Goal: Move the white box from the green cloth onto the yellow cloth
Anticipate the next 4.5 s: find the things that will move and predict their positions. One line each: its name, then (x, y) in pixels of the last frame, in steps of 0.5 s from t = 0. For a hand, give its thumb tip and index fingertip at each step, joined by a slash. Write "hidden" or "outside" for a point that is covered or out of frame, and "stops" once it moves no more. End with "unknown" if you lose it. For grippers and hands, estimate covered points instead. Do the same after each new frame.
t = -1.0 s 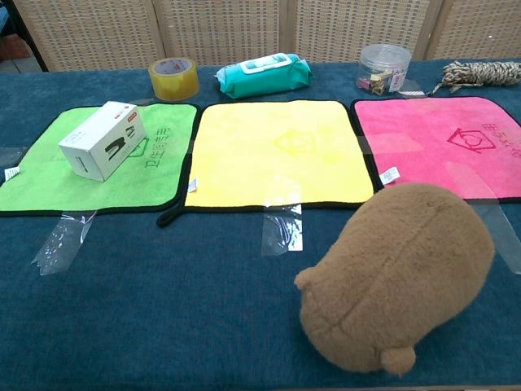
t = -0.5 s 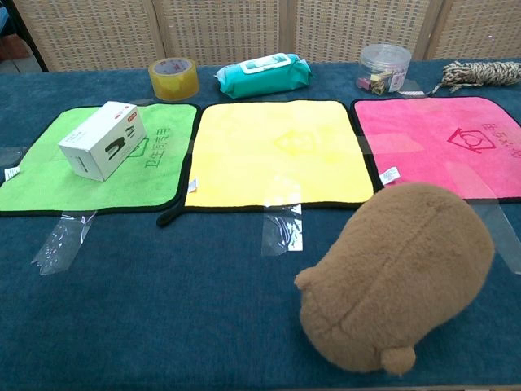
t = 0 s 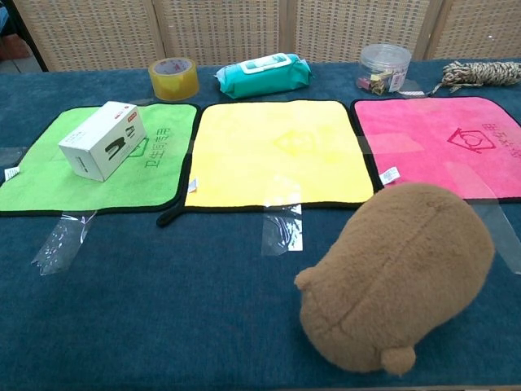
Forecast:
white stapler box: (103, 141) (103, 141) (103, 141) (117, 139) (153, 136) (185, 132) (219, 131) (251, 129) (264, 129) (264, 129)
black five-fingered robot hand: outside (0, 51)/(6, 73) (1, 64)/(51, 90) (49, 66)/(97, 93) (102, 64)/(143, 94) (144, 61)/(177, 92) (182, 52)/(209, 85) (229, 48)/(247, 85) (226, 33)/(244, 69) (108, 6)/(133, 29)

